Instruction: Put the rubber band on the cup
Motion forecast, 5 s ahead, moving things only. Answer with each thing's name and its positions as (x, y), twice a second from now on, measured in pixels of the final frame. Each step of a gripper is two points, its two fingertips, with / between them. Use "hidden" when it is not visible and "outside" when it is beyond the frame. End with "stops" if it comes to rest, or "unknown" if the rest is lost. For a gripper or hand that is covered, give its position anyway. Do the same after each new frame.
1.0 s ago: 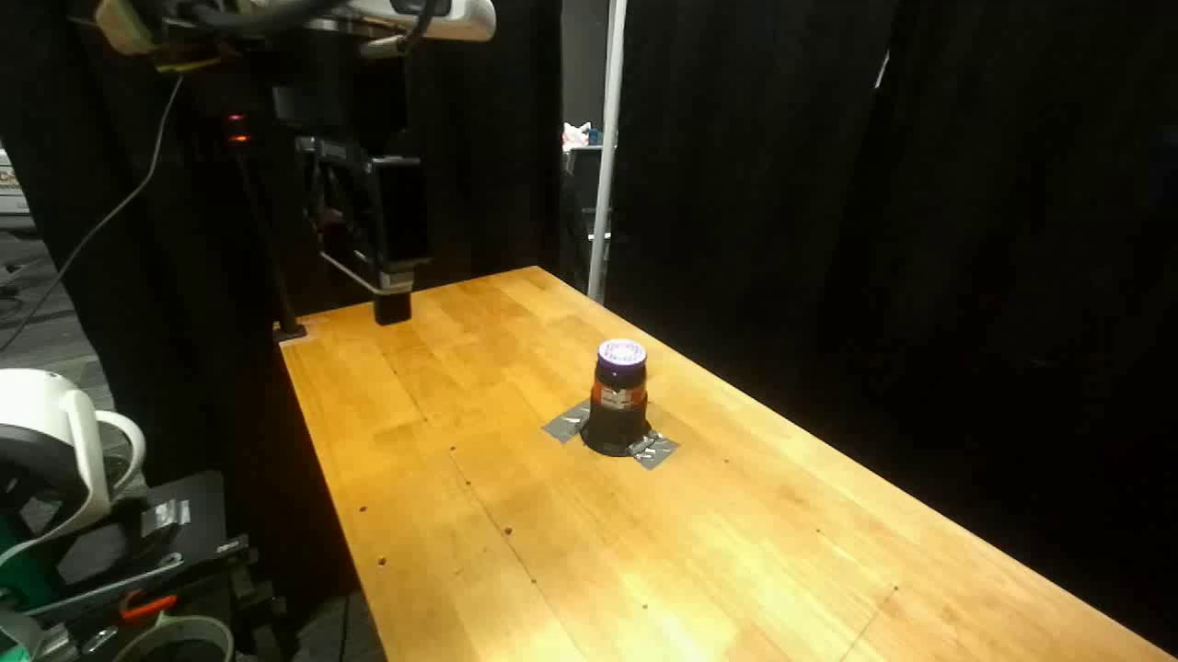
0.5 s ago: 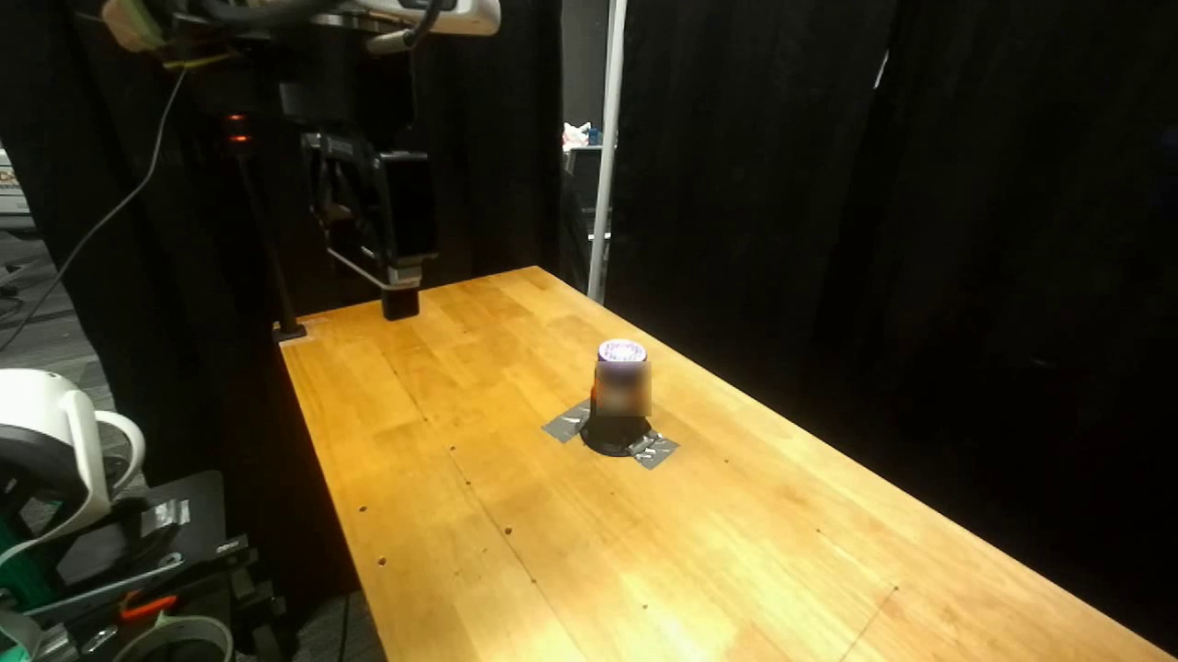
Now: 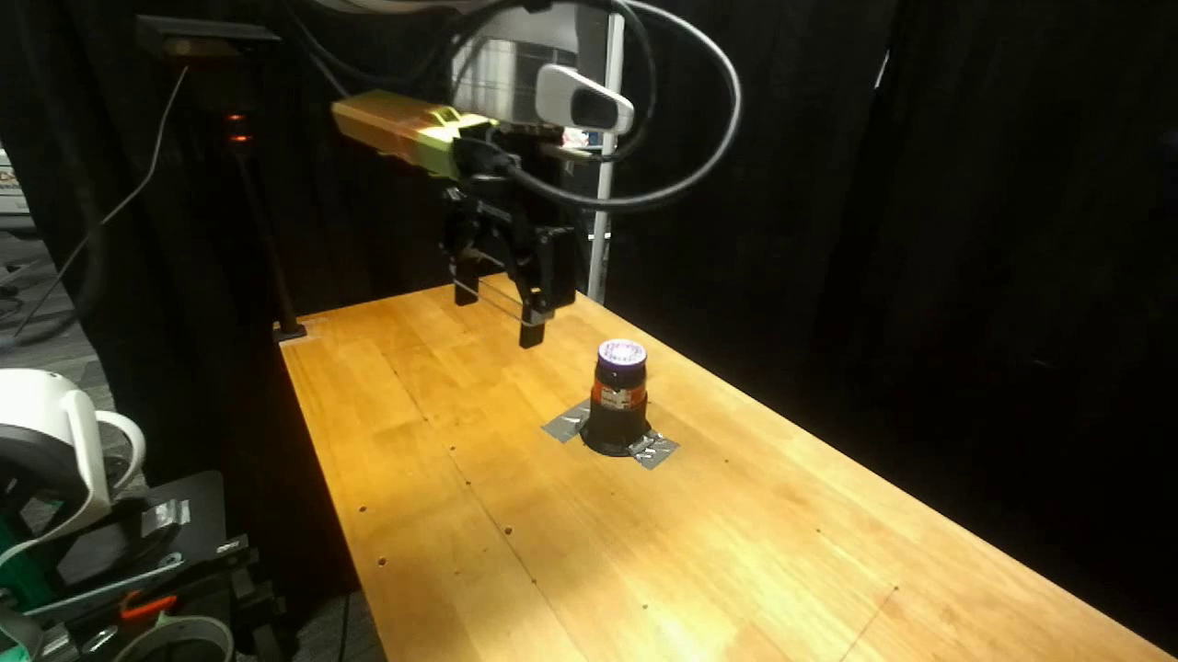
thin rubber band: (497, 300) (585, 316) (637, 335) (653, 342) (642, 341) (625, 350) (621, 361) (615, 367) (609, 372) (602, 377) (603, 380)
gripper: (528, 343)/(467, 305) (613, 352)/(558, 316) (664, 364)/(612, 334) (679, 371)/(628, 343) (666, 370)/(617, 341) (647, 381)/(600, 351) (642, 392)/(594, 363) (637, 388)/(591, 361) (610, 395)/(568, 365) (594, 401)/(558, 377) (568, 404)/(555, 398)

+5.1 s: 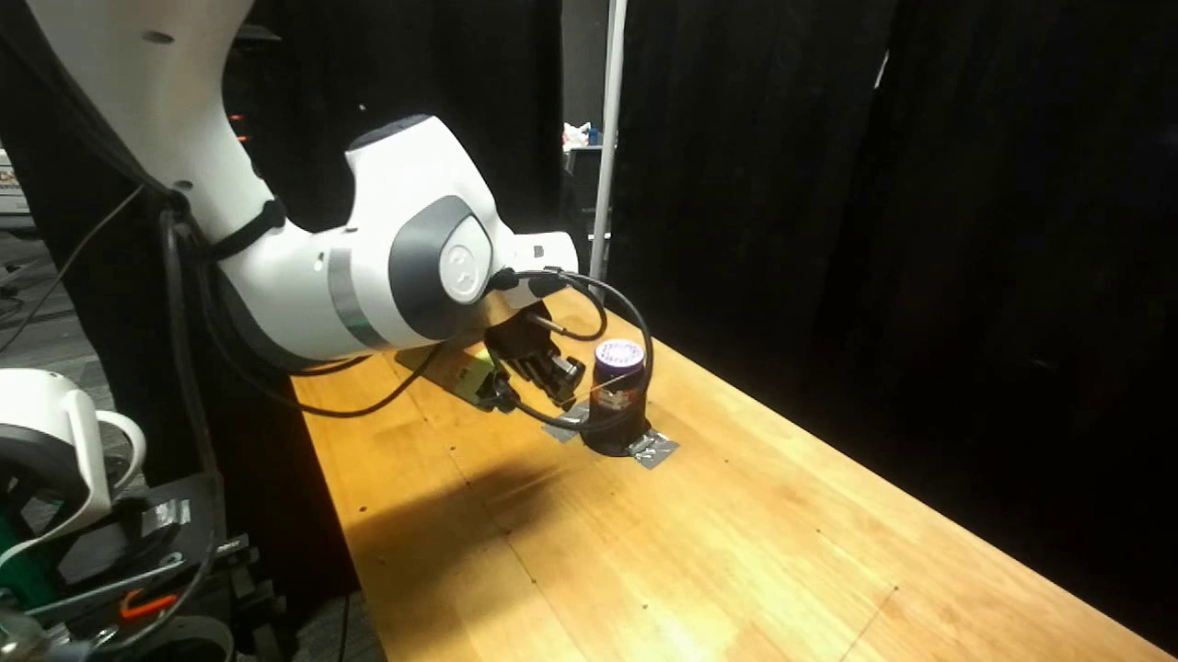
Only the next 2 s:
thin rubber band: (604, 381) (614, 370) (580, 377) (615, 371) (622, 370)
gripper: (568, 403)/(559, 398) (599, 372)/(591, 369) (528, 391)/(520, 388) (527, 363)/(522, 361) (551, 352)/(533, 348)

